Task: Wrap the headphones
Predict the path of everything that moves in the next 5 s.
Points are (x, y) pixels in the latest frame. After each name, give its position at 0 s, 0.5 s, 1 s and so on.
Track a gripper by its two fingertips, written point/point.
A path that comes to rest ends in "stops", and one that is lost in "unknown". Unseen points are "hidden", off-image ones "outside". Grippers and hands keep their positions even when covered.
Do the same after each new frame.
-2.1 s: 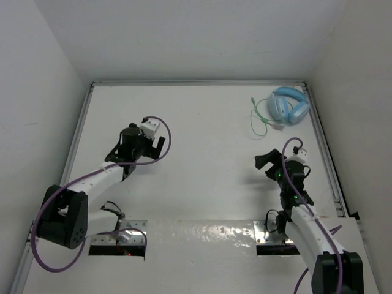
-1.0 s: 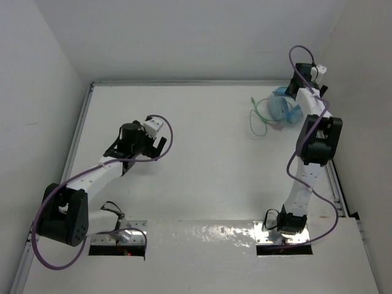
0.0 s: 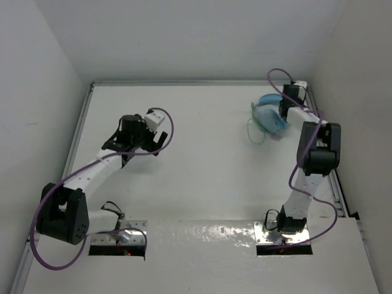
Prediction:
light blue headphones: (274, 114) (219, 122) (163, 131) (164, 126) (165, 126) (164, 126) (155, 120) (137, 99) (140, 92) (140, 92) (163, 111)
green headphone cable: (259, 126) (229, 141) (198, 157) (197, 156) (198, 156) (197, 158) (193, 157) (189, 142) (195, 139) (191, 138) (152, 179)
robot's left gripper: (145, 132)/(162, 144) (146, 97)/(166, 112) (134, 111)/(153, 122) (134, 115)/(151, 124) (136, 115)/(149, 121) (141, 120)/(144, 121) (132, 117)/(135, 118) (111, 91)/(113, 91) (113, 90)/(115, 90) (114, 90)/(117, 90) (137, 116)/(139, 116)
robot's right gripper: (290, 114)/(296, 115) (205, 108)/(211, 105) (180, 120)/(186, 116) (184, 116)/(190, 112) (185, 116)/(191, 113) (186, 117)/(192, 113) (185, 117)/(204, 102) (201, 154)/(209, 136) (191, 164)/(194, 147) (182, 158)/(182, 158) (130, 160)/(130, 159)

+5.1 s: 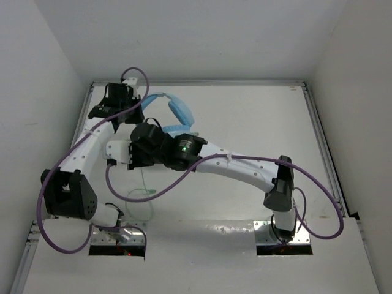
light blue headphones: (168, 115) (173, 123) (178, 130) (183, 136) (189, 142) (192, 136) (189, 120) (186, 117) (186, 114) (185, 114) (186, 125)
green headphone cable: (145, 187) (159, 172) (181, 160) (202, 148) (203, 143) (201, 136) (195, 127) (192, 125) (193, 124) (203, 122) (214, 120)
robot's left gripper: (141, 117)/(143, 117) (152, 123)/(154, 124) (140, 109)/(142, 110) (157, 115)/(158, 116) (173, 115)/(175, 116) (180, 116)/(182, 118) (166, 101)/(168, 102) (163, 99)/(165, 100) (163, 97)/(165, 98) (162, 95)/(164, 96) (165, 103)/(167, 104)
robot's right gripper: (134, 153)/(134, 152) (175, 100)/(176, 99) (201, 106)/(201, 106) (210, 101)/(211, 101) (216, 98)/(217, 97) (208, 110)/(219, 101) (213, 131)/(223, 124) (224, 150)/(232, 141) (217, 153)/(223, 145) (248, 130)/(249, 130) (259, 116)/(260, 116)

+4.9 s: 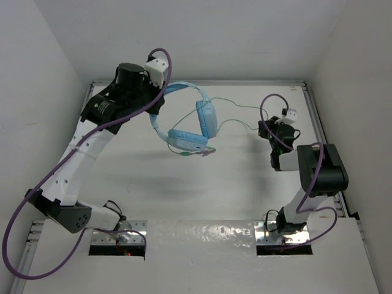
light blue headphones: (185, 118) (190, 140) (190, 128) (169, 78) (152, 71) (148, 83) (155, 102) (182, 135) (189, 144) (189, 147) (189, 147)
green headphone cable: (217, 121) (206, 121) (199, 119) (178, 93) (155, 98) (147, 107) (156, 121) (192, 139) (199, 140) (198, 140) (195, 142)
robot's left gripper: (163, 100)/(165, 101) (175, 120)/(177, 122) (180, 106)/(182, 108) (146, 80)/(148, 79) (123, 79)/(125, 78) (116, 91)/(118, 90) (128, 107)/(131, 107) (161, 115)/(163, 116) (171, 115)/(173, 117) (174, 122)/(175, 124) (175, 129)/(177, 131)
robot's right gripper: (260, 122)/(260, 122) (261, 87)/(262, 87) (241, 110)/(241, 110) (197, 140)/(198, 140) (166, 160)/(166, 160) (157, 169)/(158, 169) (158, 153)/(159, 153) (207, 114)/(207, 114) (218, 114)/(218, 114) (219, 111)/(221, 109) (214, 138)/(219, 134)

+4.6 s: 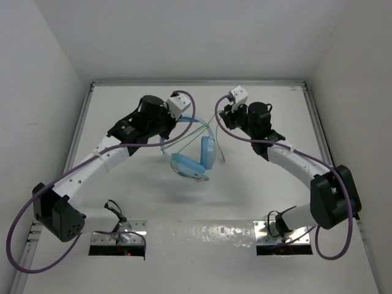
light blue headphones: (189, 148) (190, 147) (191, 146) (193, 145) (195, 136) (190, 107) (183, 103) (174, 116) (177, 135) (185, 146) (188, 148)
green headphone cable: (197, 140) (195, 143) (192, 145) (193, 144) (194, 136) (187, 114) (178, 109) (169, 118) (172, 134) (179, 144) (182, 146)
robot's left gripper: (174, 124)/(176, 125) (175, 128)/(177, 130) (175, 122)/(177, 124) (177, 124)/(179, 126) (178, 122)/(180, 123) (171, 104)/(173, 104) (159, 99)/(161, 99) (153, 118)/(155, 117) (155, 133)/(157, 134) (167, 131)/(169, 132) (169, 134)/(171, 135)
robot's right gripper: (220, 113)/(223, 111) (213, 140)/(220, 136) (215, 147)/(224, 137) (217, 151)/(221, 146) (217, 150)/(217, 150) (204, 148)/(204, 148) (170, 156)/(170, 156) (152, 162)/(152, 162) (170, 151)/(170, 151) (182, 140)/(182, 140) (178, 138)/(178, 138)

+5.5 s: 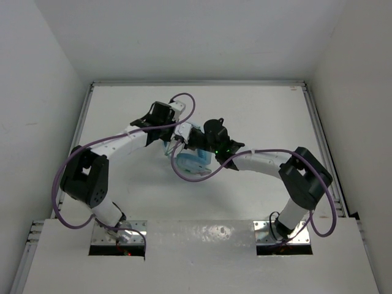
light blue headphones: (188, 148) (188, 146) (186, 147) (182, 151) (184, 149) (187, 145) (188, 144) (192, 146) (203, 142) (226, 129) (262, 97)
green headphone cable: (183, 146) (182, 144) (180, 145) (177, 149) (179, 146) (181, 142) (182, 141) (187, 143) (197, 139) (221, 125) (258, 93)
robot's left gripper: (170, 134)/(171, 135) (171, 132)/(173, 133) (167, 133)/(169, 133) (163, 136)/(165, 137) (165, 136)/(167, 137) (168, 132)/(170, 133) (167, 132)/(169, 133) (164, 122)/(180, 130) (158, 112)/(178, 121) (130, 118)/(152, 123) (132, 127)/(153, 135)
robot's right gripper: (175, 135)/(175, 134) (186, 136)/(186, 136) (189, 134)/(192, 128) (188, 135)/(193, 125) (189, 126)/(200, 113) (197, 136)/(213, 128) (201, 142)/(206, 140) (206, 143)/(213, 141) (215, 144)/(222, 141) (236, 128)/(244, 127) (275, 97)/(282, 99)

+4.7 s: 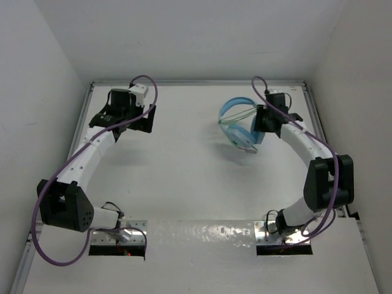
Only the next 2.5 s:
light blue headphones: (241, 124) (273, 82) (284, 99) stops
green headphone cable: (237, 120) (269, 78) (281, 96) stops
robot's left gripper: (131, 118)/(153, 125) (132, 132)/(152, 141) (132, 133)/(152, 141) (132, 134)/(152, 142) (128, 131)/(148, 141) (129, 151)/(147, 163)
robot's right gripper: (256, 127)/(264, 128) (287, 88)/(294, 90) (298, 107)/(305, 109) (291, 106)/(309, 111) (291, 111)/(311, 118) (283, 136)/(301, 148)

